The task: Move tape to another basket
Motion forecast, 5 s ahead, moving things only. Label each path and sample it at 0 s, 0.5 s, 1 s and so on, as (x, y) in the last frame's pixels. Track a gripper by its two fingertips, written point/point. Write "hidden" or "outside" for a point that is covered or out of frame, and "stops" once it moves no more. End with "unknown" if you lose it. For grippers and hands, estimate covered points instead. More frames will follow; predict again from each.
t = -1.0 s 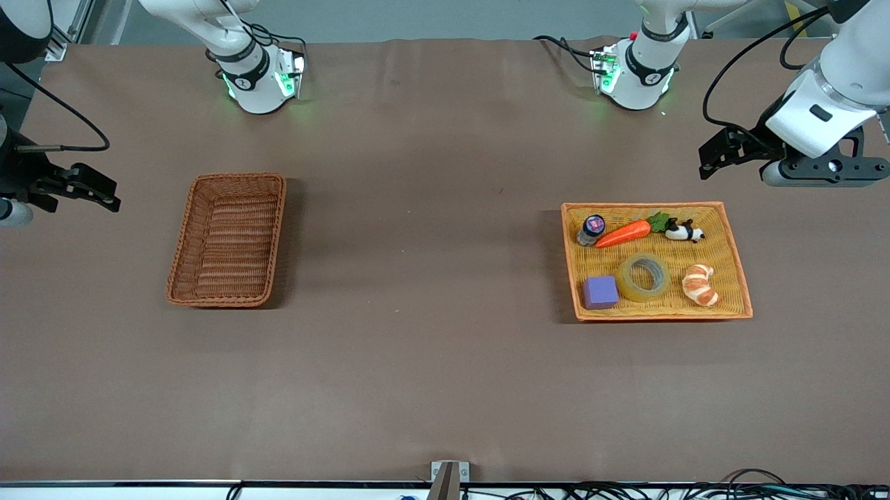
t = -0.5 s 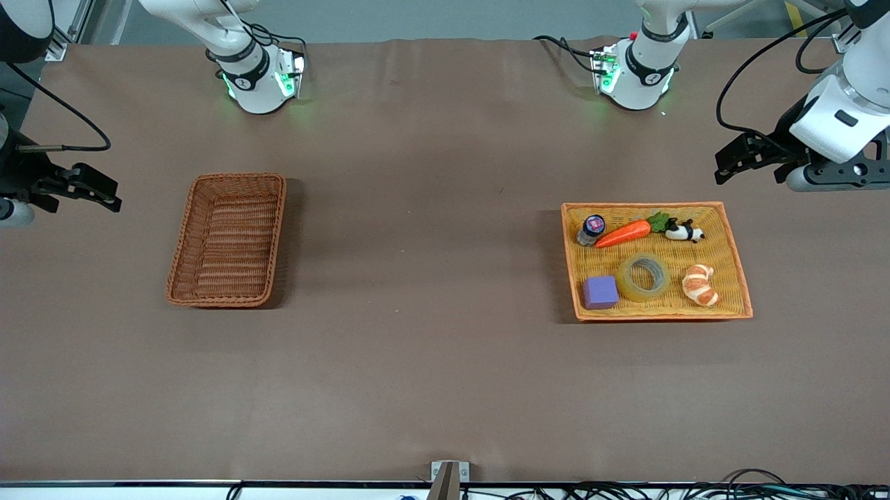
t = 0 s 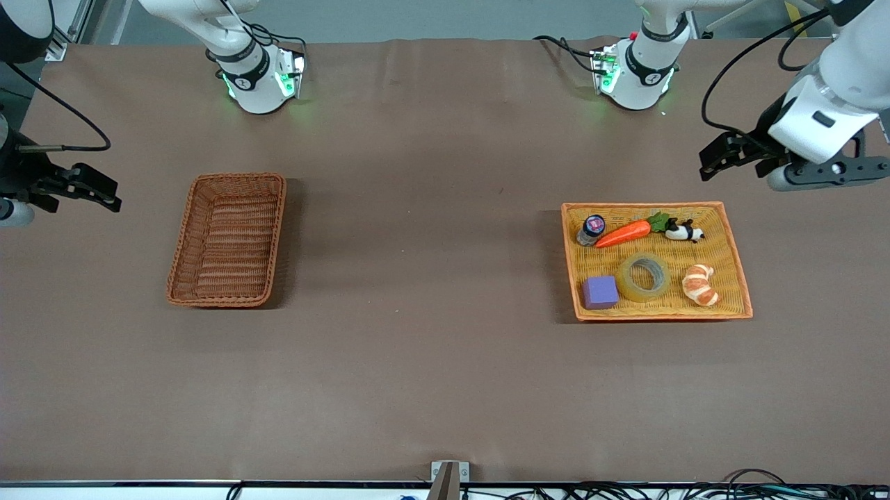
yellow tape roll: (642, 276) (642, 276) (642, 276) (642, 276) (642, 276) (642, 276) (646, 262) (627, 246) (543, 216) (452, 210) (417, 221)
robot's left gripper: (704, 177)/(756, 174) (688, 214)/(734, 211) (660, 273)/(698, 270) (640, 278)/(673, 275) (645, 277)/(676, 274) (641, 271)/(661, 269) (652, 264)/(661, 263) (659, 248)/(669, 247) (558, 218)/(568, 221) (456, 216)/(465, 218) (430, 225)/(438, 227)

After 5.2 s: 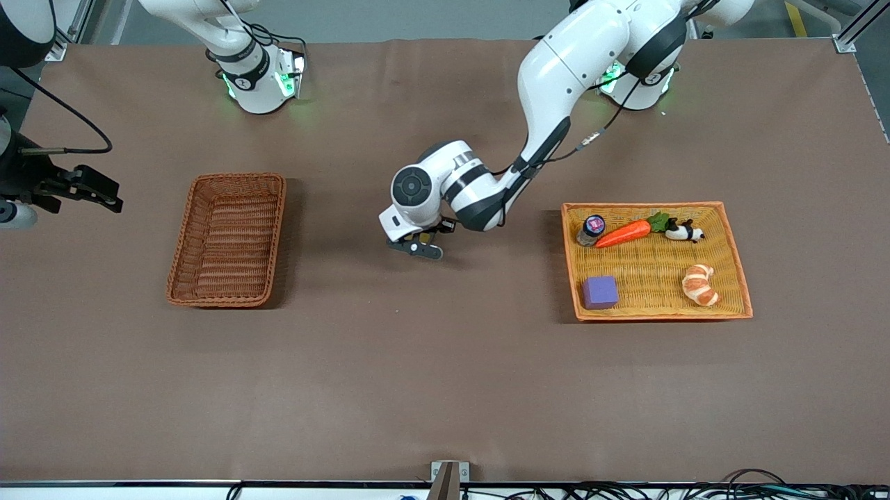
yellow tape roll: (412, 224) (412, 224) (412, 224) (412, 224) (412, 224) (378, 226) (305, 232) (231, 238) (226, 241) (234, 243) (234, 243)
robot's left gripper: (424, 224)/(433, 227) (425, 218)/(458, 224) (500, 219)/(547, 221) (651, 223)/(707, 226) (735, 212)/(788, 211) (721, 216)/(773, 217) (714, 210)/(768, 211) (714, 210)/(769, 211) (721, 210)/(775, 210) stops
robot's right gripper: (61, 207)/(117, 207) (72, 208)/(128, 207) (224, 237)/(273, 226) (341, 240)/(382, 233) (373, 233)/(407, 224) (380, 234)/(404, 228) (362, 237)/(371, 237) (208, 244)/(218, 243) (206, 238)/(214, 237) (163, 265)/(196, 261) (73, 240)/(127, 236)

